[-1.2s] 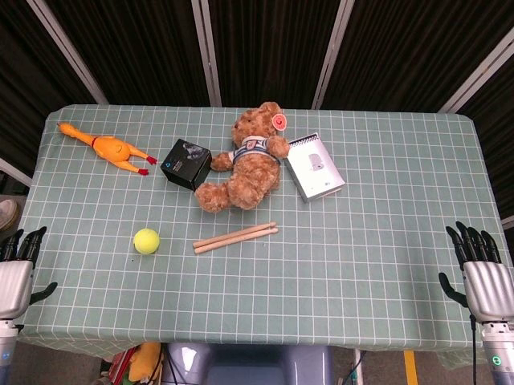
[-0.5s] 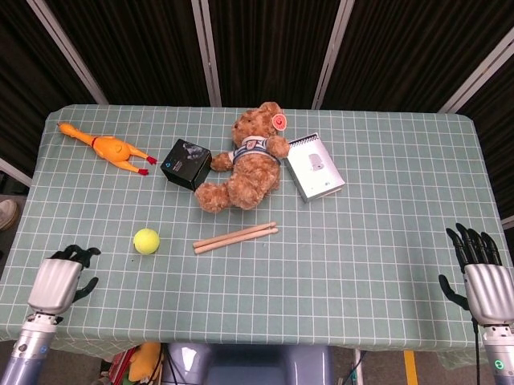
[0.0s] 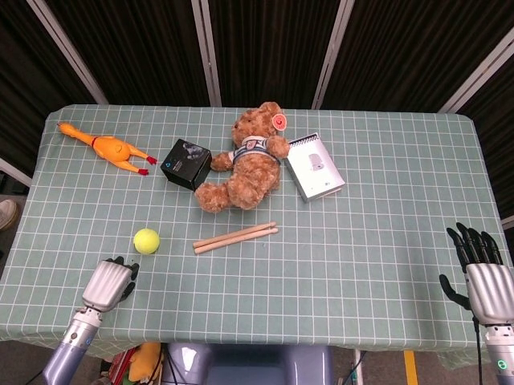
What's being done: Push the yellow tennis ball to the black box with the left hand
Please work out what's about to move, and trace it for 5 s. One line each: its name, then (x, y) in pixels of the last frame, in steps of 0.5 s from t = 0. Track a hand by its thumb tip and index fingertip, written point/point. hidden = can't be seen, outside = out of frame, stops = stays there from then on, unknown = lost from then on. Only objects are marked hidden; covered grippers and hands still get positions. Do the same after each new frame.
yellow tennis ball: (146, 241) (146, 241) (148, 235) (151, 224) (157, 213) (165, 200) (174, 190) (181, 179) hidden hidden hidden
left robot hand: (133, 284)/(136, 269) (138, 275)/(142, 261) (144, 266)/(147, 252) (146, 255)/(150, 241) (147, 243)/(151, 229) (151, 230)/(155, 215) (159, 218)/(163, 204) (170, 211)/(175, 191) (173, 212)/(180, 182) (165, 221)/(173, 180) (135, 237)/(140, 189)
right robot hand: (442, 276)/(449, 229) (444, 275)/(452, 228) (446, 274)/(454, 227) (448, 274)/(458, 227) (450, 273)/(461, 226) (452, 273)/(463, 225) (454, 272)/(465, 224) (454, 272)/(464, 224) (453, 272)/(463, 224) (452, 272)/(462, 224) (448, 273)/(458, 225)

